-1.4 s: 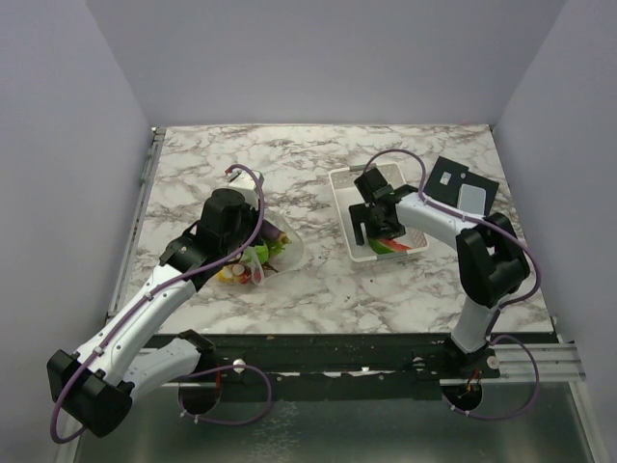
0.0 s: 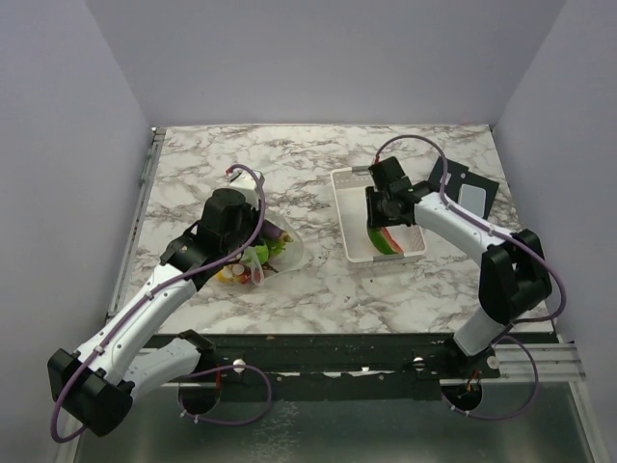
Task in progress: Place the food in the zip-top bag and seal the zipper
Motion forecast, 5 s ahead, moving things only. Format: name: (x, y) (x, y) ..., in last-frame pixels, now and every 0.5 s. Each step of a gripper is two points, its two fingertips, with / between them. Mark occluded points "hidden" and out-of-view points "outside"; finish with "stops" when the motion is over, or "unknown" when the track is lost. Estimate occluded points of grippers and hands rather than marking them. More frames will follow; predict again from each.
watermelon slice: (384, 239) (362, 228) (341, 217) (314, 211) (288, 226) (290, 222) (286, 221) (281, 222) (281, 226) (279, 232) (277, 236)
clear zip-top bag of toy food: (260, 250) (260, 250) (260, 250) (260, 250) (264, 256) (272, 255) (273, 255) (271, 255) (269, 254) (272, 251) (273, 250)
robot's left gripper: (265, 222)/(265, 222) (265, 222)/(265, 222) (265, 222)/(265, 222) (266, 223)/(266, 223) (266, 218)/(266, 218) (265, 211)/(265, 211) stops
robot's right gripper: (371, 224)/(381, 223) (368, 208)/(376, 207) (345, 200)/(351, 199) (316, 205)/(319, 203) (288, 218)/(290, 217) (297, 216)/(298, 215) (287, 215)/(289, 215) (285, 214)/(287, 214) (281, 221)/(286, 221) (286, 223)/(296, 223) (290, 219)/(305, 219)

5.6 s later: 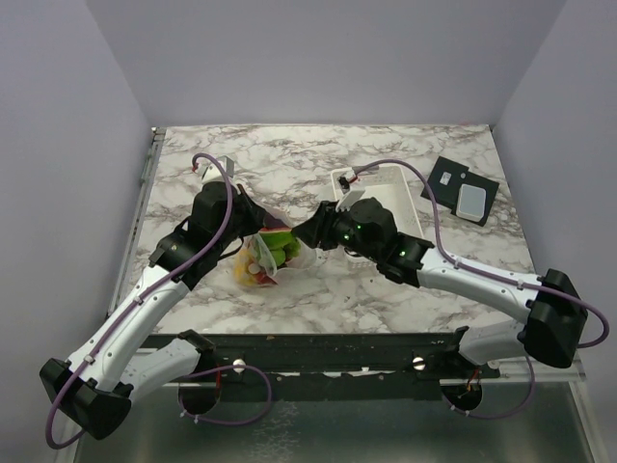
watermelon slice: (276, 237) (270, 240) (266, 243) (267, 245) (266, 246) (267, 247) (270, 247) (270, 248) (270, 247) stops
clear zip-top bag of toy food: (272, 249) (266, 247) (257, 246) (257, 246) (259, 251) (260, 254) (259, 255) (259, 255) (259, 254) (258, 253) (255, 249)
robot's left gripper: (265, 209)/(265, 209) (265, 209)/(265, 209) (266, 211)/(266, 211) (268, 213)/(268, 213) (267, 214)/(267, 214) (267, 216)/(267, 216) (269, 218)/(269, 218) (270, 217)/(270, 217) (270, 218)/(270, 218) (271, 221)/(271, 221) (280, 229)/(280, 229)
robot's right gripper: (293, 229)/(302, 228) (284, 236)/(290, 235) (271, 242)/(278, 241) (269, 242)/(277, 240) (279, 234)/(293, 231) (289, 239)/(300, 234) (286, 263)/(294, 256) (286, 272)/(295, 265) (284, 265)/(292, 260) (288, 258)/(290, 257) (282, 252)/(284, 251)

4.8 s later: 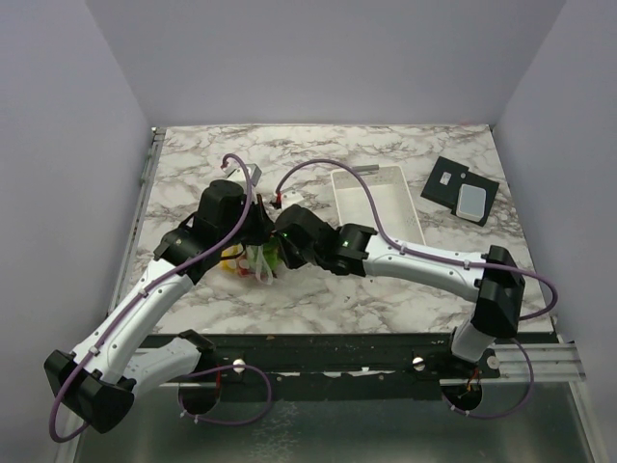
watermelon slice: (273, 244) (274, 243) (276, 244) (277, 247) (278, 253) (285, 264) (295, 278) (298, 284) stops
clear zip-top bag of toy food: (255, 250) (255, 247) (259, 252) (262, 255) (267, 264) (280, 279) (294, 295) (296, 303) stops
robot's left gripper: (277, 226)/(277, 226) (281, 229)/(281, 229) (275, 227)/(275, 227) (276, 225)/(276, 225) (276, 230)/(276, 230) (287, 244)/(287, 244) (299, 259)/(299, 259) (301, 264)/(301, 264) (303, 265)/(303, 265) (303, 265)/(303, 265) (296, 262)/(297, 263)
robot's right gripper: (282, 253)/(285, 252) (282, 248)/(284, 247) (285, 248)/(290, 246) (284, 256)/(300, 246) (296, 250)/(314, 234) (315, 271)/(324, 246) (329, 304)/(327, 277) (318, 292)/(317, 271) (316, 288)/(315, 274) (314, 284)/(314, 282) (316, 276)/(316, 276)

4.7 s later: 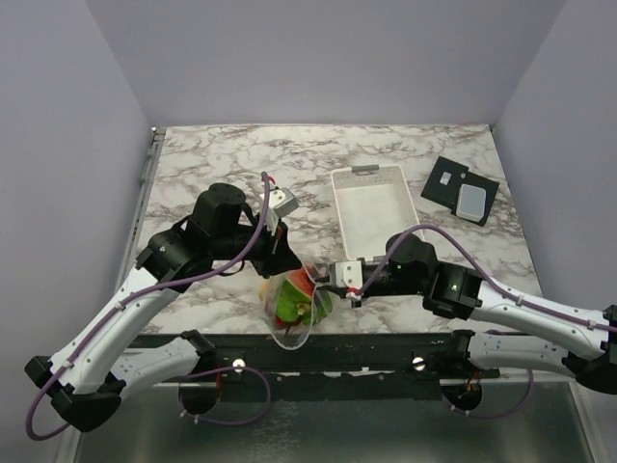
watermelon slice: (300, 285) (298, 285) (295, 285) (293, 286) (287, 291) (280, 283) hidden hidden hidden hidden hidden
clear zip-top bag of toy food: (296, 303) (299, 304) (303, 306) (305, 307) (300, 315) (291, 309) (290, 308) (290, 308) (291, 310) (288, 315) (285, 321)
robot's left gripper: (303, 264)/(303, 264) (290, 263)/(292, 266) (264, 244)/(280, 265) (267, 236)/(288, 272) (294, 252)/(301, 295) (303, 259)/(306, 300) (302, 261)/(306, 294) (302, 270)/(304, 277) (302, 275)/(302, 275) (300, 284)/(300, 284) (298, 293)/(298, 293)
robot's right gripper: (315, 284)/(315, 283) (312, 268)/(312, 268) (313, 272)/(313, 272) (313, 280)/(313, 279) (304, 284)/(304, 283) (301, 280)/(301, 279) (301, 269)/(301, 268) (304, 263)/(304, 262) (305, 262)/(305, 261) (313, 284)/(315, 260) (309, 299)/(306, 273)

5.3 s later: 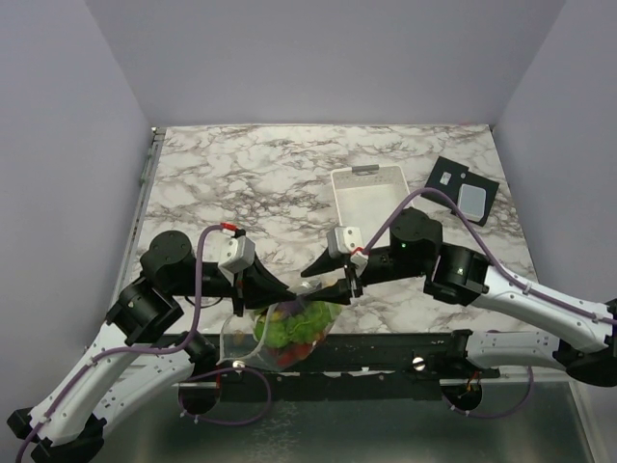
clear zip-top bag of toy food: (284, 326) (284, 326) (289, 322) (294, 318) (294, 315) (293, 314) (293, 314) (289, 314) stops
robot's left gripper: (297, 295)/(297, 295) (295, 291)/(295, 300) (295, 269)/(297, 297) (295, 268)/(297, 290) (293, 265)/(296, 285) (294, 264)/(297, 279) (295, 270)/(296, 271) (295, 274)/(295, 274) (294, 276)/(294, 276) (294, 278)/(294, 278) (294, 281)/(294, 281)
robot's right gripper: (304, 297)/(301, 277) (300, 292)/(300, 292) (299, 293)/(299, 293) (298, 291)/(298, 291) (293, 285)/(293, 285) (292, 285)/(292, 285) (292, 285)/(292, 285) (291, 285)/(292, 280) (291, 295)/(291, 283) (289, 296)/(289, 281) (287, 297)/(285, 280)

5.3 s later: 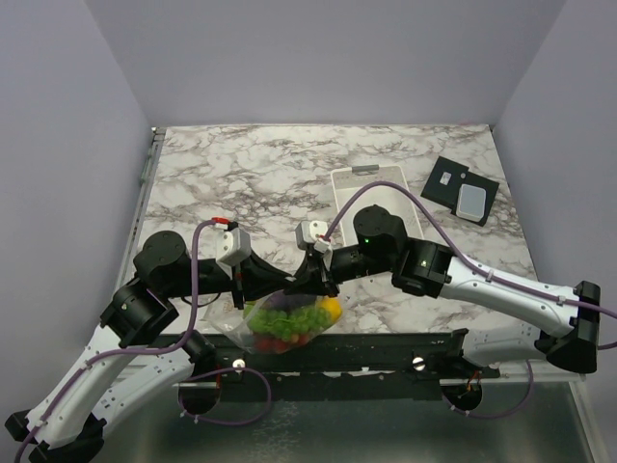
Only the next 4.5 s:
clear zip-top bag of toy food: (285, 318) (293, 316) (299, 311) (301, 303) (301, 299) (300, 300) (288, 306) (290, 308) (296, 311) (302, 310)
robot's left gripper: (294, 281)/(294, 281) (294, 280)/(294, 280) (293, 279)/(293, 279) (290, 278)/(290, 278) (289, 277)/(289, 277) (289, 279)/(289, 279) (292, 281)/(292, 281) (295, 282)/(295, 282) (293, 278)/(295, 284) (277, 262)/(286, 274)
robot's right gripper: (284, 290)/(284, 290) (289, 286)/(289, 286) (305, 278)/(305, 278) (319, 265)/(319, 265) (328, 257)/(328, 257) (329, 258)/(330, 255) (320, 276)/(322, 251) (308, 290)/(306, 266) (304, 284)/(304, 284) (309, 289)/(309, 289)

